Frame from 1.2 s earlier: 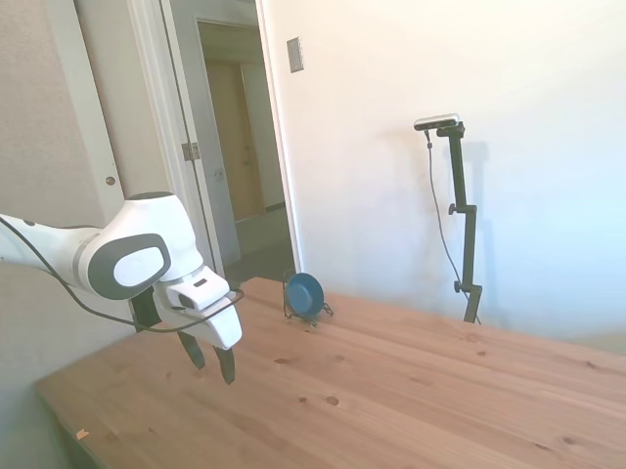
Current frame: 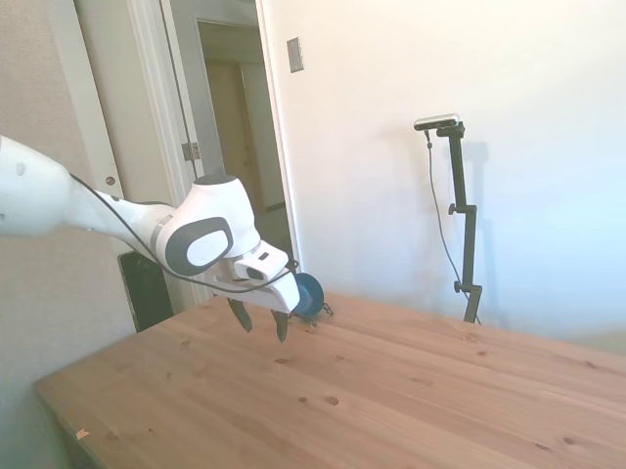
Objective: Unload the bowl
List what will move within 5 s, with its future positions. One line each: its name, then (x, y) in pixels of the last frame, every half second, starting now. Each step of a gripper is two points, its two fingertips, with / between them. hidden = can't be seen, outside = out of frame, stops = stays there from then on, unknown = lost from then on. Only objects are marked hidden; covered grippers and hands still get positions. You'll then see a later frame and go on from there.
gripper: (281, 338)/(251, 329) (308, 305)/(278, 299) (311, 289)/(281, 286) (313, 299)/(283, 297) (318, 296)/(288, 294) (313, 297)/(283, 296) (304, 298)/(275, 299) (306, 298)/(277, 299) (297, 297)/(282, 297) (289, 297)/(285, 297) (289, 282)/(289, 282)

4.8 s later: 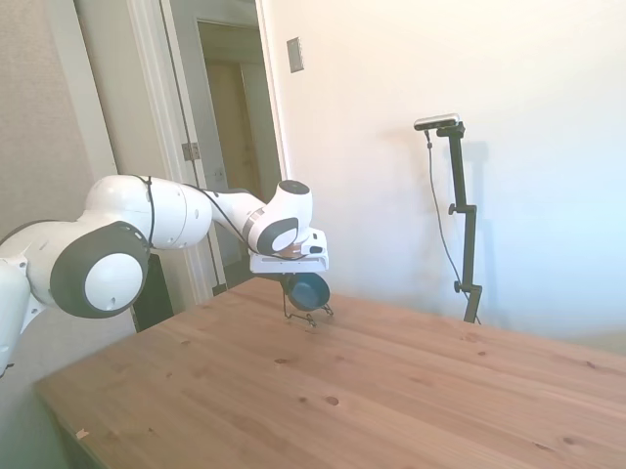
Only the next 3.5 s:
blue bowl: (308, 290) (303, 280) (272, 313) (244, 354) (251, 361) (257, 367) stops
gripper: (288, 291)/(288, 291) (279, 283)/(279, 283) (247, 319)/(247, 319) (220, 361)/(220, 361) (234, 373)/(234, 373) (237, 372)/(231, 374) (242, 357)/(219, 361) (241, 324)/(207, 319)

